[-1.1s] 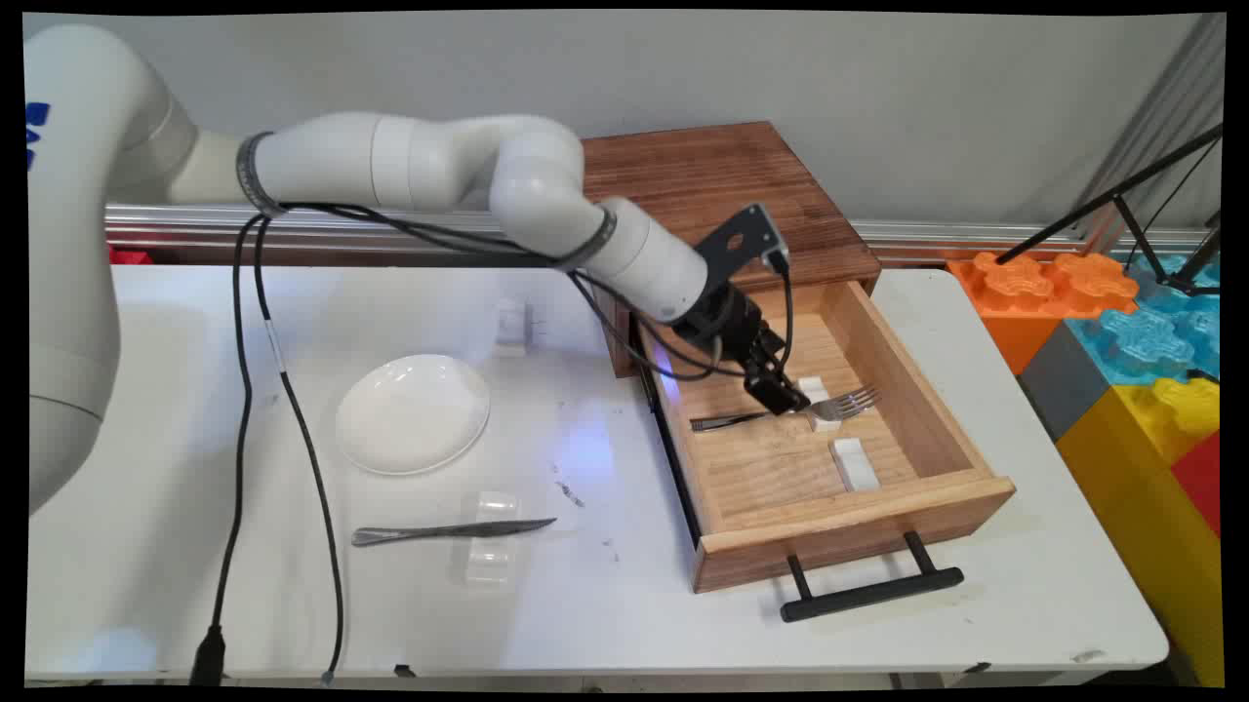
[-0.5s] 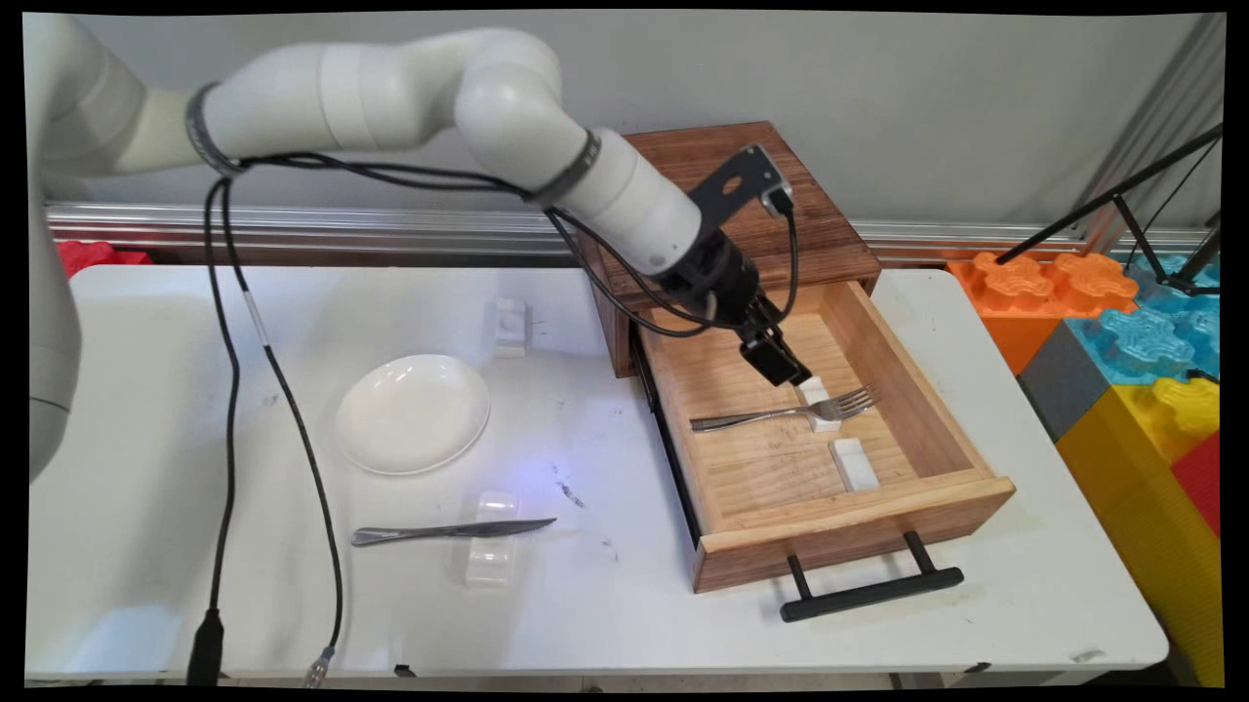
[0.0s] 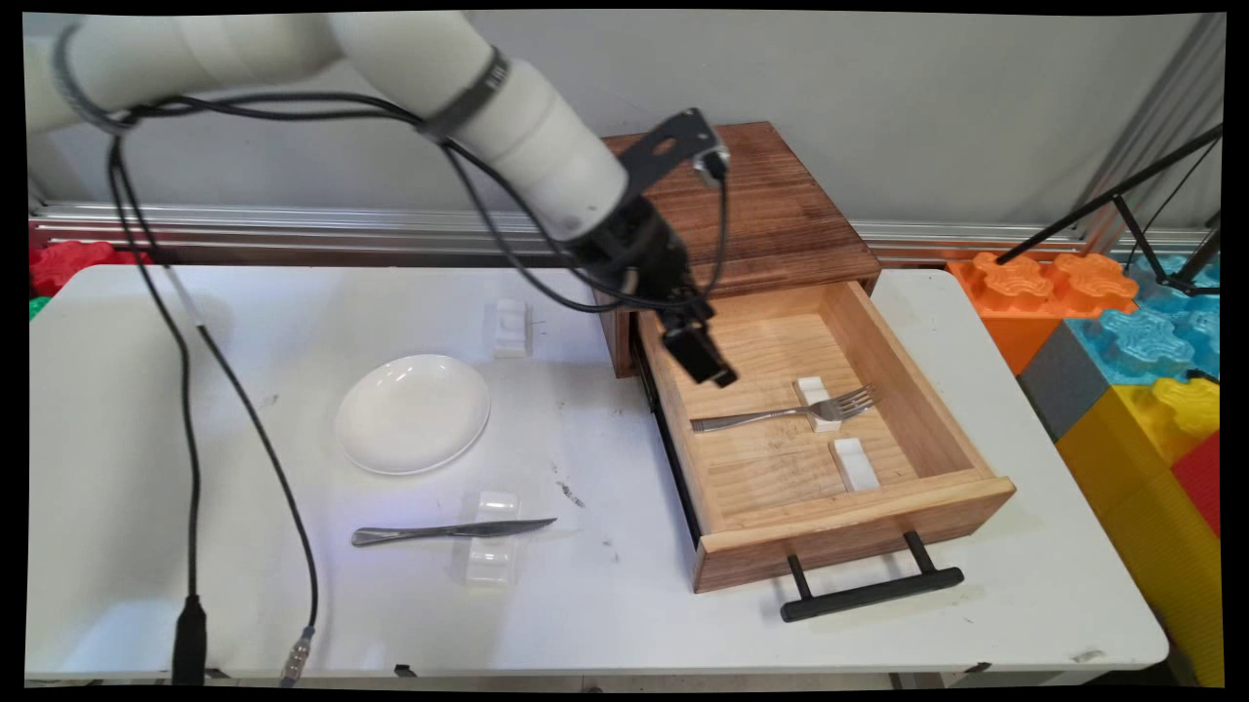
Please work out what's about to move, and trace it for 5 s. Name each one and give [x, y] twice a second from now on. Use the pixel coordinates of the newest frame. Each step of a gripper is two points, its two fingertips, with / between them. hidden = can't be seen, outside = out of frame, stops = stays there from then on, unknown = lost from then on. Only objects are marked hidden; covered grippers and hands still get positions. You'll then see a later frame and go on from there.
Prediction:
silver table knife: [453, 530] [453, 530] [453, 530] [453, 530] [453, 530] [453, 530] [453, 530] [453, 528] [453, 524] [449, 516] [442, 484]
black robot gripper: [728, 380]/[705, 312] [603, 413]/[594, 341] [493, 440]/[499, 364] [436, 469]/[450, 391] [417, 508]/[432, 427] [419, 539]/[433, 457] [430, 555]/[444, 475] [444, 548]/[453, 492] [459, 530]/[459, 511] [457, 518]/[455, 510] [443, 487]/[443, 479]

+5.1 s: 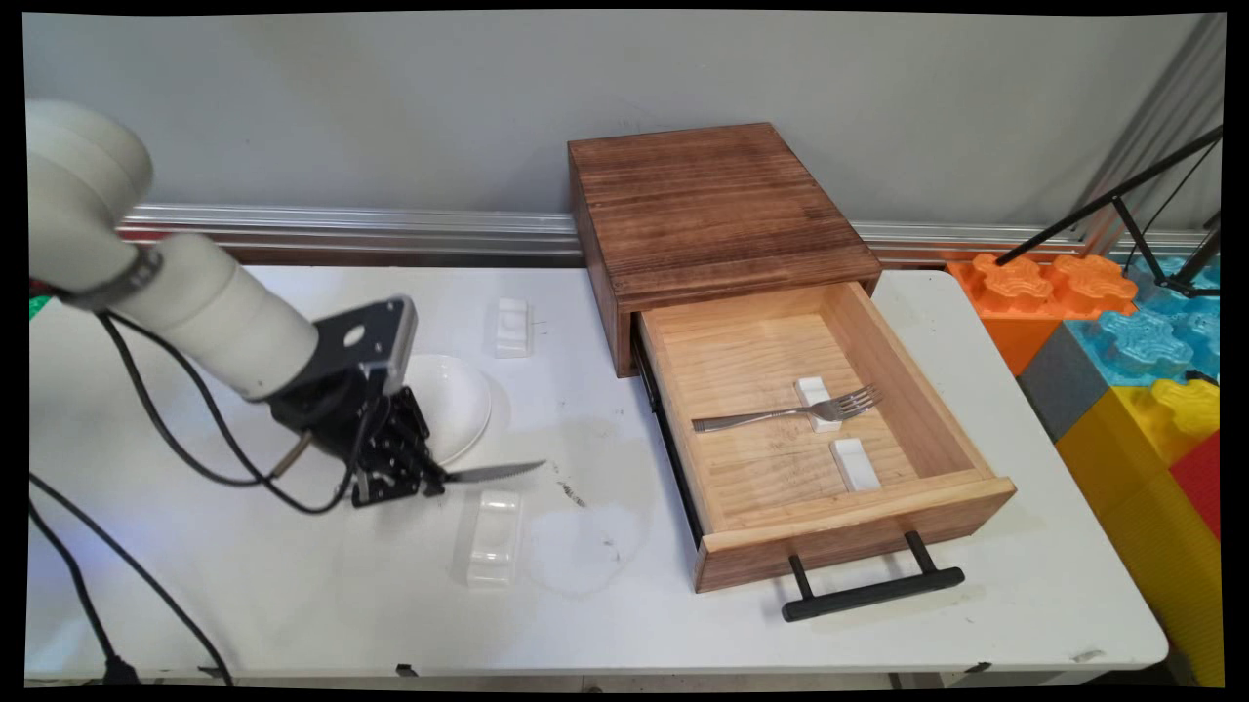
silver table knife: [441, 478] [448, 436] [485, 401] [565, 380] [652, 363] [731, 368] [798, 384] [834, 407] [839, 431] [833, 453] [825, 466]
black robot gripper: [441, 482]/[441, 474] [452, 441]/[452, 430] [487, 410]/[490, 396] [566, 390]/[566, 376] [652, 372]/[648, 357] [729, 377]/[723, 362] [796, 394]/[790, 380] [832, 416]/[826, 402] [837, 440]/[831, 426] [834, 459]/[828, 447] [827, 474]/[822, 458]

